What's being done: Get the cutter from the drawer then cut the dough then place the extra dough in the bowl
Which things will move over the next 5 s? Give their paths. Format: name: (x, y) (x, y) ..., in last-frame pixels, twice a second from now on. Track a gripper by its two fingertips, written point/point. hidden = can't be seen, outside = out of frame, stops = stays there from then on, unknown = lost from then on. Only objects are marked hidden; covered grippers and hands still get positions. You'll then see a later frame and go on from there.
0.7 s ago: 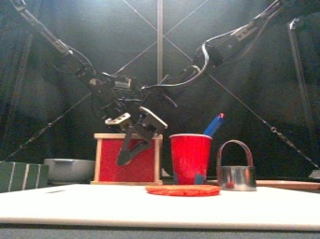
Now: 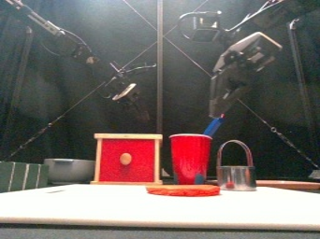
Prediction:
round metal cutter with handle: (237, 170) (228, 163) (220, 156) (206, 154) (186, 155) (183, 160) stops
left gripper: (149, 119)/(146, 120) (149, 112)/(147, 115) (150, 105)/(148, 110) (148, 105)/(147, 111) (144, 109)/(142, 116) (143, 111)/(142, 117) (151, 101)/(149, 109) (158, 92)/(157, 101) (174, 110)/(168, 122) (182, 130)/(174, 140) (180, 136)/(173, 145)
right gripper: (216, 118)/(211, 116) (217, 126)/(212, 123) (218, 134)/(213, 130) (206, 135)/(202, 132) (186, 133)/(182, 130) (183, 139)/(180, 135) (184, 96)/(182, 93) (186, 53)/(184, 51) (201, 107)/(198, 103) (193, 135)/(190, 131) (192, 142)/(189, 138)

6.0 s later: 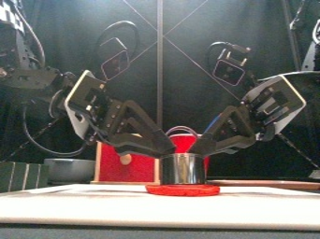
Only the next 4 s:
round metal cutter with handle: (182, 160) (182, 163) (182, 166) (180, 165) (177, 164) (181, 164) (187, 164) stops
flat red dough: (183, 190) (183, 191) (182, 192) (179, 193) (175, 194) (180, 193) (187, 191) stops
left gripper: (175, 149)/(170, 155) (175, 155)/(170, 159) (175, 161)/(170, 165) (173, 160)/(168, 163) (170, 158)/(166, 162) (166, 117)/(163, 127) (151, 140)/(148, 147) (157, 170)/(153, 173) (158, 184)/(154, 187)
right gripper: (190, 155)/(188, 152) (191, 158)/(189, 155) (189, 164)/(186, 161) (187, 162)/(184, 159) (185, 161)/(182, 158) (188, 161)/(184, 159) (187, 154)/(181, 152) (176, 144)/(174, 141) (175, 143)/(173, 140)

